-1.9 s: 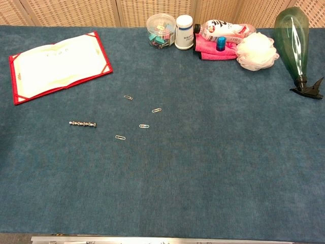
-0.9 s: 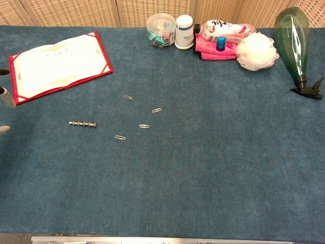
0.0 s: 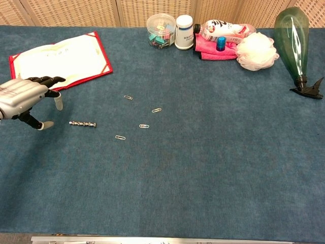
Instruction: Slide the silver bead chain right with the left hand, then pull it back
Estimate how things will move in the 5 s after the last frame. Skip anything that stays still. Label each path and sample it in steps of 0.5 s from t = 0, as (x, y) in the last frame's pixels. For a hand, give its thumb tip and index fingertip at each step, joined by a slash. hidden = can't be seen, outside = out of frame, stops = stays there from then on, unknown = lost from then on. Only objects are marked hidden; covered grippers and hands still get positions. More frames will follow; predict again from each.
silver bead chain: (83, 124) (83, 124) (83, 124) (83, 124) (83, 124) (83, 124) (83, 124) (82, 123) (82, 122) (83, 123) (94, 130)
left robot hand: (53, 123)/(60, 109) (63, 127)/(69, 114) (66, 127)/(70, 116) (71, 128)/(74, 118) (73, 127)/(75, 119) (73, 127)/(74, 120) (73, 127)/(73, 122) (74, 126)/(72, 122) (73, 125)/(71, 121) (73, 126)/(71, 122) (83, 132)/(81, 129)

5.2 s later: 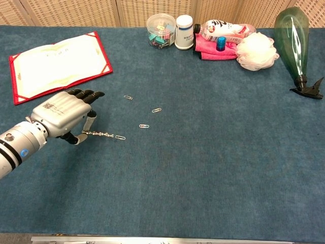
silver bead chain: (98, 134) (104, 133) (109, 130) (113, 126) (118, 124) (125, 124) (126, 122) (128, 123) (125, 121) (101, 112) (64, 114)
silver paper clip: (120, 137) (119, 135) (123, 131) (128, 129) (132, 126) (139, 126) (140, 124) (142, 125) (140, 123) (117, 113) (80, 112)
silver paper clip: (144, 126) (144, 126) (144, 126) (144, 126) (144, 126) (144, 126) (144, 126) (144, 126) (140, 123) (117, 113) (80, 112)
left robot hand: (87, 135)/(85, 132) (93, 134)/(91, 131) (97, 131)/(95, 128) (102, 128)/(101, 124) (107, 125)/(105, 122) (114, 125)/(112, 121) (115, 123)/(113, 120) (117, 123)/(115, 120) (114, 122)/(112, 119) (90, 115)/(88, 111) (53, 119)/(50, 115)

